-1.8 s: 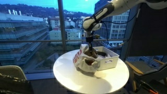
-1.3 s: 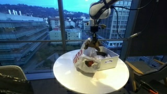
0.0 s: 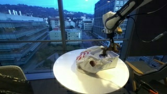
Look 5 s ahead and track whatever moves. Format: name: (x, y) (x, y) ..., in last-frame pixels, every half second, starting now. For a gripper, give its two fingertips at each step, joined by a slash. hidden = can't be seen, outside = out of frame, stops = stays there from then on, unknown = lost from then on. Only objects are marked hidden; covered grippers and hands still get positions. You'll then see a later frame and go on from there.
brown plush animal: (111, 49) (111, 52) (113, 51) (111, 47) (107, 51) (105, 55) stops
gripper: (113, 47)/(113, 48) (112, 50)/(113, 50) (115, 50)/(115, 50) (113, 46)/(113, 47) (108, 46)/(107, 47) (105, 43)/(104, 46) (100, 46)/(99, 50) (95, 54)/(96, 57) (94, 60)/(97, 62) (93, 63)/(96, 65) (93, 64)/(96, 67)

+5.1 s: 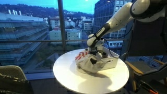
red plush vegetable with green leaves: hidden hidden hidden hidden hidden (91, 60) (92, 54) (93, 45) (98, 41) (100, 43) (102, 47)
gripper: (92, 64)/(95, 66) (88, 60)/(90, 64) (88, 60)/(91, 64) (89, 62)/(91, 65) (90, 61)/(90, 62) (90, 57)/(90, 58) (92, 55)/(92, 55) (94, 45)/(95, 46) (100, 39)/(100, 40) (106, 42)/(106, 43) (107, 48)/(106, 49)

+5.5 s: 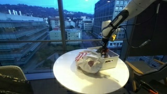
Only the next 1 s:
red plush vegetable with green leaves: (103, 51) (101, 54) (101, 54)
gripper: (105, 49)/(104, 51) (104, 43)/(102, 46) (103, 41)/(101, 44)

